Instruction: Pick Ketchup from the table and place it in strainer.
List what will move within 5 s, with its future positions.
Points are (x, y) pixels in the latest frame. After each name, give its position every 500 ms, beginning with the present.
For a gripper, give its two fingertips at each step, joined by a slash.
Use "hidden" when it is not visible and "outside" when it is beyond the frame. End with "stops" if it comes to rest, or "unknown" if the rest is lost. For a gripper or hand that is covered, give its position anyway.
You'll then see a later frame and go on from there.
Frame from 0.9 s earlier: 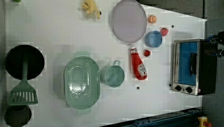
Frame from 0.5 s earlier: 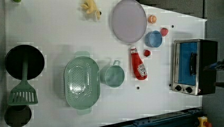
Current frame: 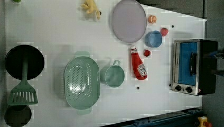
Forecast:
red ketchup bottle: (139, 65) (139, 65) (139, 65) (139, 65) (139, 65) (139, 64) (143, 66) (162, 63) (176, 57) (140, 67) (111, 76)
black robot gripper: (204, 56)/(212, 72) (174, 63)/(187, 67) (157, 66)/(171, 66) (147, 68)/(160, 68) (136, 70)/(148, 70) (132, 71)/(142, 71) (136, 73)/(145, 73) (153, 72)/(163, 72) (165, 67)/(176, 69) (129, 78)/(140, 80) (100, 86)/(111, 87)

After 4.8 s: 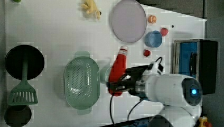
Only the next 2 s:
red ketchup bottle: (118, 73) (102, 79) (86, 84) (80, 84) (79, 84)
black robot gripper: (107, 85)/(118, 86) (90, 89)/(101, 90) (75, 93)/(86, 93) (86, 84)/(101, 85) (124, 63)/(140, 69)

